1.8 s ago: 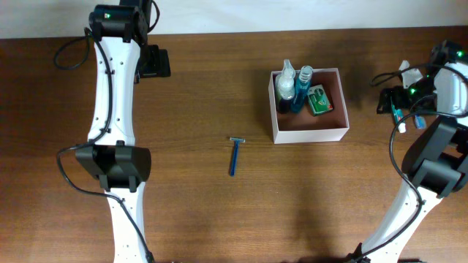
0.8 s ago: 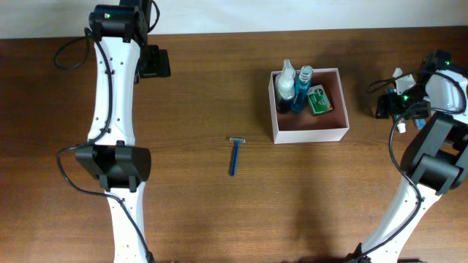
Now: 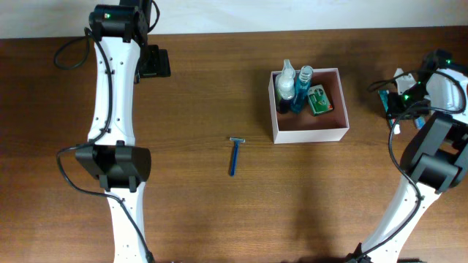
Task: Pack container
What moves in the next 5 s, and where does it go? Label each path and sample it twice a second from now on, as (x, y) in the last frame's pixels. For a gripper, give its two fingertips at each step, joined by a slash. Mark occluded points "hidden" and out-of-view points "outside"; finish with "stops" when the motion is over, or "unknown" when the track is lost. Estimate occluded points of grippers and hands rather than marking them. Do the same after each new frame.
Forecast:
teal and red toothpaste tube: (389, 111) (389, 111) (389, 111) (389, 111) (389, 111) (384, 95) (374, 86) (340, 102) (329, 109) stops
robot's right gripper: (388, 118)/(395, 118) (397, 101)/(404, 101) (390, 110)/(397, 111) (389, 111)/(396, 112) (386, 114)/(393, 115) (389, 118)/(393, 119) (356, 81)/(359, 81) (328, 81)/(333, 81) (332, 75)/(349, 75) (413, 73)/(439, 79) (404, 77)/(430, 80)

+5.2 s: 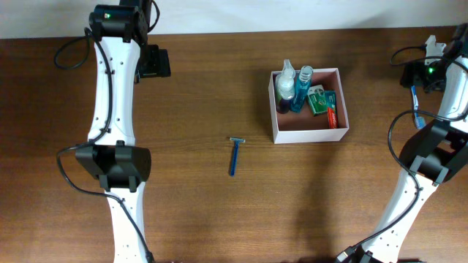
blue and white toothbrush: (415, 103) (415, 103) (415, 102) (408, 94) (391, 74) (344, 63) (340, 61) (336, 96) (328, 89) (319, 89) (314, 94)
robot's right gripper: (402, 81)/(428, 84) (402, 95)/(423, 98) (408, 99)/(418, 100) (412, 101)/(412, 101) (403, 69)/(403, 69) (342, 57)/(342, 57) (336, 57)/(336, 57) (333, 92)/(333, 92) (327, 84)/(327, 84) (316, 87)/(316, 87) (318, 85)/(325, 92)

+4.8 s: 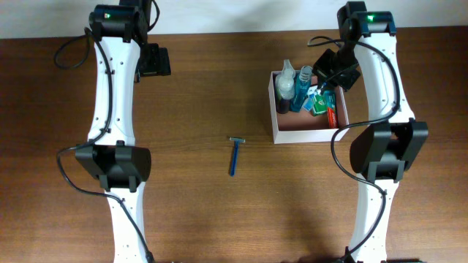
blue and white toothbrush: (319, 89) (308, 101) (301, 109) stops
robot's left gripper: (124, 77)/(161, 74) (124, 77)/(161, 74) (123, 77)/(161, 74) (140, 80)/(176, 74) (170, 82)/(205, 81) (205, 93)/(240, 98) (201, 122)/(237, 128) (206, 142)/(241, 147) (209, 149)/(241, 154) (221, 152)/(253, 157) (221, 153)/(252, 159)
robot's right gripper: (320, 88)/(320, 88) (315, 83)/(330, 95) (388, 60)/(403, 81) outside outside outside stops

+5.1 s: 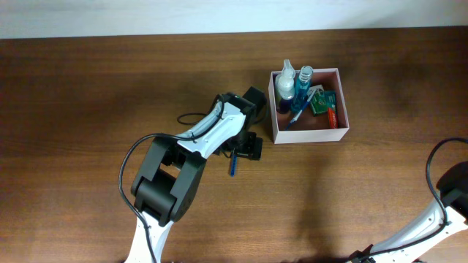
blue disposable razor: (235, 155) (230, 154) (232, 109) hidden hidden (309, 111) stops
robot's left gripper: (220, 154)/(251, 159) (229, 157)/(230, 157) (224, 131)/(226, 131) (294, 50)/(296, 50) (321, 91)/(323, 92) (301, 89)/(333, 104) (261, 68)/(305, 91) (252, 63)/(298, 86) (230, 55)/(281, 78) (203, 7)/(255, 17) (160, 29)/(207, 35)

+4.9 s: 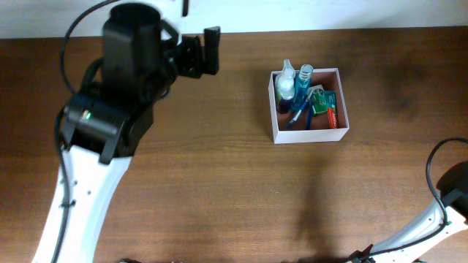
robot's left gripper: (167, 27)/(215, 33) (138, 93)/(180, 99) (113, 141)/(155, 142) (104, 155)/(147, 154) (114, 159)/(156, 160) (116, 167)/(155, 165) (113, 169)/(152, 166) stops

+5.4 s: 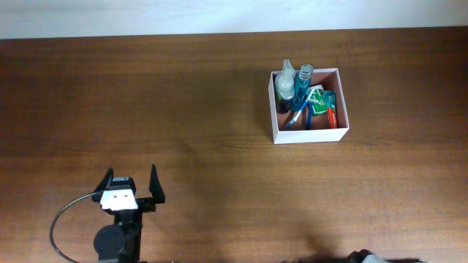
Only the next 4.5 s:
robot's right gripper: outside outside (437, 148)/outside (390, 171)/(456, 167) (376, 168)/(433, 164) (359, 155)/(407, 152) (341, 154)/(384, 148) (334, 157)/(374, 152) (334, 155)/(375, 150) (331, 158)/(371, 153)

